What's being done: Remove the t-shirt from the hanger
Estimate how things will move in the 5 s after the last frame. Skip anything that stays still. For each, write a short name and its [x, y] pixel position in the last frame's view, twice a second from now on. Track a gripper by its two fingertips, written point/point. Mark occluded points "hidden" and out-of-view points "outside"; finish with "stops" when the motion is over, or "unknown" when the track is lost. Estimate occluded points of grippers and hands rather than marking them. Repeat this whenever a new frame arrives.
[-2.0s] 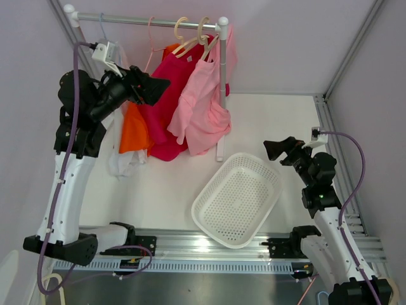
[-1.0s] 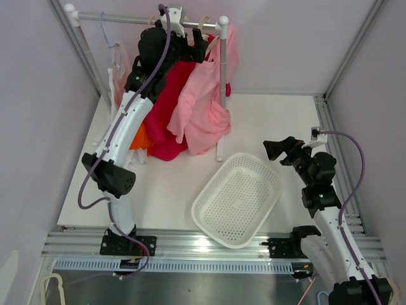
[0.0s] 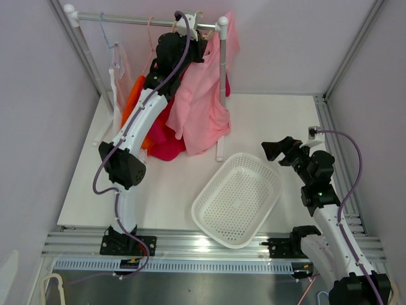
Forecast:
pink t-shirt: [205, 96] [193, 115] [181, 131] [178, 140] [177, 151] [176, 144] [172, 172] [179, 168] [185, 149] [193, 132] [208, 94]
crimson t-shirt: [174, 104] [173, 105] [172, 103] [172, 100] [172, 98] [171, 97] [171, 97] [170, 98] [169, 97] stops
beige plastic hanger: [203, 50] [176, 66] [164, 77] [164, 88] [167, 97] [161, 100] [158, 112] [162, 117] [145, 145] [111, 207] [131, 222]
cream plastic hanger: [178, 56] [171, 58] [165, 59] stops
robot's left gripper: [205, 41]/[205, 41] [175, 47]/[175, 47] [158, 69]/[158, 69] [165, 82]/[165, 82] [169, 81]/[169, 81] [160, 88]/[160, 88] [162, 98]/[162, 98] [168, 96]/[168, 96] [145, 128]/[145, 128] [114, 186]/[114, 186] [137, 206]/[137, 206]
robot's right gripper: [263, 143]/[279, 145] [239, 150]/[254, 143] [192, 176]/[200, 155] [167, 187]/[173, 169] [161, 217]/[161, 217] [181, 188]/[181, 188] [157, 249]/[157, 249] [168, 253]/[168, 253] [188, 172]/[188, 172] [200, 86]/[200, 86] [211, 53]/[211, 53]

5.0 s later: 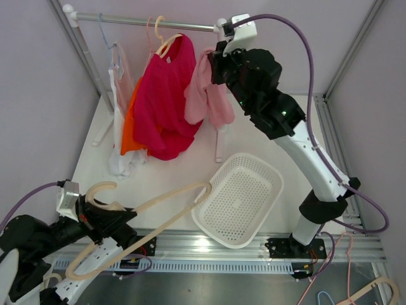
pink t-shirt: [207, 94] [223, 112] [246, 177] [250, 196] [232, 164] [226, 178] [229, 192] stops
beige plastic hanger: [130, 226] [151, 169] [174, 114] [186, 89] [185, 93] [188, 83] [196, 77] [199, 73] [202, 65] [206, 66] [201, 67]
robot's left gripper: [137, 209]/[137, 209] [165, 144]/[165, 144] [176, 77]/[176, 77] [193, 77]/[193, 77] [188, 76]/[188, 76] [192, 63]/[192, 63] [203, 56]/[203, 56] [204, 56]/[204, 56] [206, 43]/[206, 43] [209, 55]/[217, 56] [164, 54]/[190, 62]
robot's right gripper: [210, 54]/[210, 54] [271, 51]/[271, 51] [244, 144]/[244, 144] [247, 128]/[247, 128] [258, 76]/[258, 76] [234, 157]/[234, 157] [226, 191]/[248, 186] [237, 178]/[259, 172] [235, 179]/[256, 172] [232, 178]/[254, 171] [223, 182]/[244, 174]

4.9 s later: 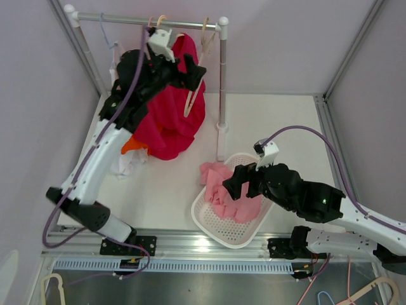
crimson t-shirt: [169, 102] [169, 101] [169, 101] [169, 101] [172, 100] [171, 94] [167, 112] [165, 133] [161, 174] [163, 159] [168, 169]
orange t-shirt: [145, 109] [145, 109] [145, 109] [145, 109] [146, 109] [148, 108] [152, 102] [154, 100] stops
beige plastic hanger: [200, 67] [204, 67] [209, 68] [208, 67] [205, 68] [204, 67] [203, 68] [203, 67] [203, 67] [203, 68] [208, 66]
cream plastic hanger: [162, 60] [162, 60] [162, 60] [162, 60] [164, 58] [162, 50] [150, 82] [142, 104] [151, 118] [130, 157] [115, 222]
robot's left gripper: [180, 60]/[204, 68] [157, 52]/[172, 54] [162, 43]/[176, 45] [157, 39]/[172, 40] [165, 39]/[176, 39] [166, 30]/[166, 30] [149, 53]/[149, 53] [138, 84]/[138, 84] [151, 89]/[151, 89] [138, 108]/[138, 108] [109, 197]/[109, 197]
robot's right gripper: [224, 182]/[245, 174] [222, 182]/[243, 174] [225, 182]/[246, 174] [224, 182]/[246, 173] [225, 182]/[246, 172] [225, 181]/[246, 171] [195, 184]/[212, 166] [146, 193]/[159, 170] [137, 241]/[137, 241] [168, 199]/[168, 199] [161, 151]/[161, 151]

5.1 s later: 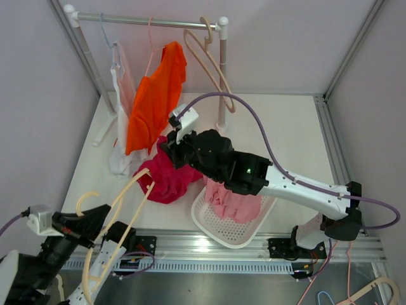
crimson t-shirt: [169, 172] [177, 161] [188, 143] [224, 135] [228, 181] [225, 199] [227, 200] stops
cream plastic hanger: [113, 232] [124, 234] [130, 226] [139, 213] [128, 197] [127, 169] [129, 106] [153, 89] [169, 71] [181, 68] [181, 60]
robot's left gripper: [108, 204]/[108, 204] [116, 219]/[116, 219] [115, 218]/[115, 218] [127, 201]/[127, 201] [114, 180]/[114, 180] [113, 147]/[113, 147] [117, 73]/[117, 73] [154, 61]/[154, 61] [172, 40]/[172, 40] [187, 44]/[187, 44] [190, 30]/[190, 30]
robot's right gripper: [160, 144]/[160, 144] [160, 93]/[160, 93] [195, 59]/[195, 59] [239, 50]/[239, 50] [263, 139]/[263, 139] [237, 204]/[237, 204] [226, 205]/[248, 203] [225, 178]/[248, 174] [233, 160]/[257, 150] [237, 156]/[261, 145] [237, 160]/[260, 149]

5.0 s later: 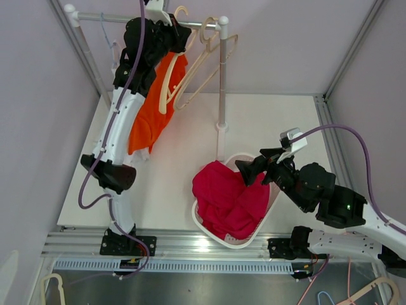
orange t-shirt: [157, 101] [158, 102] [158, 102] [157, 100] [158, 99] [157, 99] [157, 96] [152, 93] [160, 120] [155, 139] [156, 152]
cream plastic hanger: [181, 60] [197, 65] [201, 65] [209, 65] [214, 66] [213, 66] [212, 68] [204, 68] stops
pink wire hanger: hidden [153, 60] [153, 60] [153, 60] [153, 60] [153, 60] [152, 57] [143, 51] [144, 89] [131, 106] [137, 113]
robot's left gripper: [190, 30]/[190, 30] [206, 40]/[206, 40] [199, 54]/[213, 58] [136, 22]/[156, 24] [150, 45]/[166, 45] [149, 43]/[161, 43] [153, 44]/[153, 44] [134, 32]/[134, 32] [140, 73]/[140, 73] [126, 88]/[126, 88] [134, 85]/[134, 85]
robot's right gripper: [237, 160]/[260, 149] [246, 162]/[267, 152] [237, 164]/[259, 154] [232, 166]/[253, 155] [237, 161]/[259, 150] [241, 160]/[263, 150] [240, 160]/[262, 150] [222, 164]/[243, 149] [155, 198]/[167, 171] [130, 195]/[145, 171] [132, 220]/[132, 220]

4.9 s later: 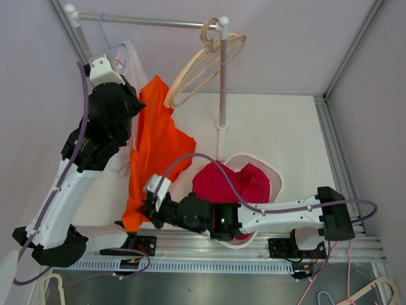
orange t-shirt: [155, 151] [163, 162] [171, 173] [175, 155] [231, 128] [244, 171] [250, 184] [249, 188] stops
cream plastic hanger: [202, 65] [206, 66] [212, 67] [211, 65] [209, 67] [204, 69] [201, 67] [200, 65] [192, 62] [194, 63] [199, 65]
pink wire hanger: [136, 111] [133, 141] [103, 231] [112, 240] [119, 232] [114, 201] [125, 141] [139, 108] [146, 83] [155, 67] [164, 65]
robot's left gripper: [132, 88]/[132, 88] [142, 111]/[142, 111] [93, 207]/[93, 207] [120, 214]/[120, 214] [124, 206]/[124, 206] [117, 168]/[117, 168] [128, 105]/[128, 105] [137, 73]/[137, 73] [145, 56]/[145, 56] [162, 45]/[162, 45] [171, 43]/[171, 43]
robot's right gripper: [134, 207]/[134, 207] [162, 196]/[162, 196] [167, 155]/[167, 155] [161, 99]/[161, 99] [250, 19]/[250, 19] [248, 128]/[248, 128] [232, 205]/[232, 205] [222, 207]/[234, 207] [225, 197]/[249, 196] [231, 195]/[254, 192] [232, 192]/[255, 188]

